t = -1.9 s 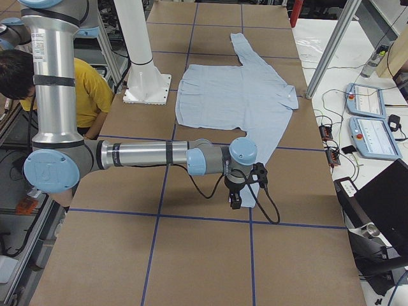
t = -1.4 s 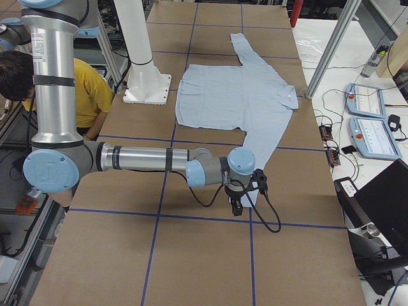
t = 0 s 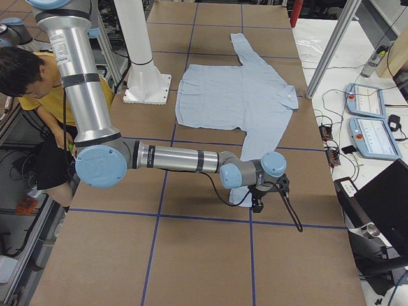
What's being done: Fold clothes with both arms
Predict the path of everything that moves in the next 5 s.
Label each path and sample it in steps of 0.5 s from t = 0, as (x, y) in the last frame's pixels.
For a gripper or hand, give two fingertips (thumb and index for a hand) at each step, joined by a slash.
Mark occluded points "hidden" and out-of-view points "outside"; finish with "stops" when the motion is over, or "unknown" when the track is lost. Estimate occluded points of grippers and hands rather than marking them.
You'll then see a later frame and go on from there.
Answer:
light blue long-sleeved shirt: (240, 104) (240, 104) (240, 104) (240, 104) (240, 104) (240, 104) (240, 104) (240, 103) (239, 101) (238, 98) (237, 96)
hand on the left: (71, 144)/(68, 150) (66, 150)/(61, 158) (60, 156)/(54, 165) (55, 163)/(49, 172) (54, 173)/(49, 182) (54, 182)/(50, 192) (54, 190)/(51, 200) outside outside outside outside
robot's right gripper: (249, 189)/(252, 208) (252, 183)/(253, 201) (249, 185)/(250, 203) (250, 191)/(250, 207) (250, 196)/(251, 211) (251, 199)/(252, 213) (253, 204)/(253, 208) (257, 191)/(257, 191) (255, 154)/(255, 154) (263, 112)/(263, 112) (269, 80)/(268, 80)

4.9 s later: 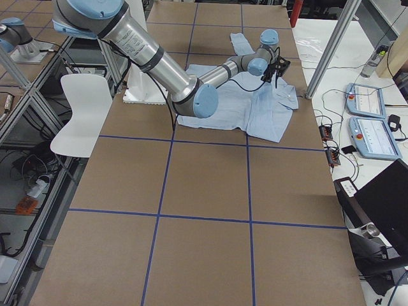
robot's left gripper: outside/(232, 1) outside/(232, 1) outside/(232, 1) outside/(231, 1) (236, 5)/(234, 10) (236, 19)/(235, 23) (233, 27)/(233, 30) (234, 29)/(233, 32) (234, 29)/(233, 33) (232, 31)/(232, 35) (232, 34)/(232, 37)
robot's right gripper: (269, 83)/(269, 83) (263, 72)/(263, 72) (258, 70)/(258, 71) (258, 59)/(252, 68) (261, 65)/(253, 76) (261, 74)/(253, 85) (261, 78)/(252, 89) stops

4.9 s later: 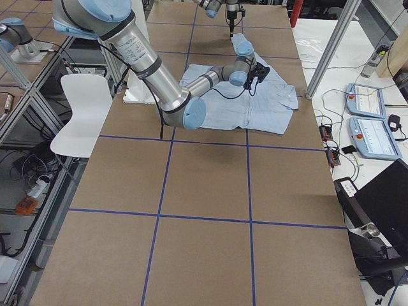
robot's left gripper: (232, 34)/(232, 37) (232, 36)/(232, 36) (242, 43)/(242, 43) (242, 65)/(242, 65) (245, 73)/(245, 73) (250, 73)/(250, 72) (242, 78)/(247, 77) (237, 76)/(243, 74) (232, 66)/(237, 64) (236, 60)/(241, 58) (241, 57)/(244, 56)
robot's right gripper: (259, 77)/(251, 89) (259, 78)/(250, 90) (260, 82)/(252, 93) (263, 94)/(255, 106) (263, 96)/(255, 108) (263, 96)/(255, 109) (263, 100)/(255, 113) (260, 100)/(253, 113) (234, 101)/(225, 114) (209, 108)/(199, 118) (196, 115)/(185, 122)

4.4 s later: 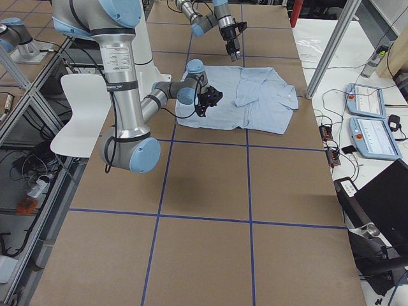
robot's left gripper: (234, 62)/(238, 60) (240, 58)/(244, 56) (242, 57)/(245, 55) (241, 57)/(245, 55) (241, 56)/(245, 55) (241, 56)/(245, 55) (241, 55)/(244, 53) (229, 50)/(233, 48) (209, 54)/(213, 56) (195, 61)/(198, 65) (190, 65)/(192, 69)
robot's right gripper: (216, 106)/(206, 116) (199, 113)/(188, 121) (191, 120)/(180, 126) (188, 123)/(180, 128) (185, 123)/(180, 127) (183, 123)/(180, 125) (180, 122)/(180, 122) (175, 121)/(175, 121) (169, 121)/(169, 121) stops

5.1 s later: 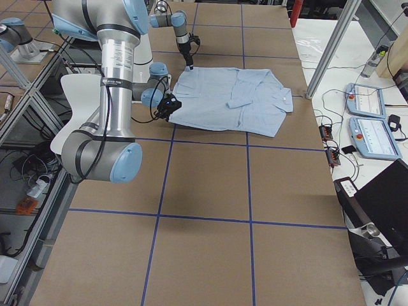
light blue long-sleeved shirt: (230, 100) (230, 100) (230, 100) (230, 100) (228, 99) (227, 98) (230, 98) (236, 99) (241, 100) (245, 100) (247, 100)
robot's left gripper: (189, 66)/(192, 70) (188, 67)/(190, 71) (186, 69)/(187, 71) (186, 69)/(186, 69) (182, 65)/(182, 65) (176, 59)/(176, 59) (188, 53)/(188, 53) (208, 48)/(208, 48) (220, 48)/(220, 48) (234, 54)/(234, 54) (246, 52)/(246, 52)
robot's right gripper: (168, 121)/(168, 121) (168, 121)/(168, 121) (168, 121)/(168, 121) (168, 122)/(168, 122) (169, 120)/(169, 120) (169, 116)/(169, 116) (184, 111)/(184, 111) (198, 109)/(198, 109) (214, 111)/(214, 111) (236, 114)/(236, 114) (251, 115)/(251, 115)

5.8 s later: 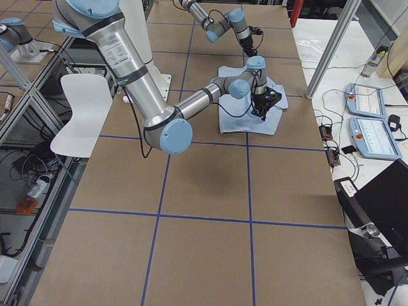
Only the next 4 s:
robot's left gripper: (255, 63)/(255, 63) (257, 64)/(257, 64) (258, 65)/(258, 65) (258, 66)/(259, 66) (259, 62)/(263, 64) (259, 58)/(265, 60) stops
robot's right gripper: (264, 120)/(264, 120) (267, 126)/(267, 126) (267, 127)/(267, 127) (267, 127)/(267, 127) (272, 114)/(264, 122) (252, 112)/(241, 123) (241, 118)/(229, 126) (235, 122)/(223, 129) (232, 126)/(221, 132)

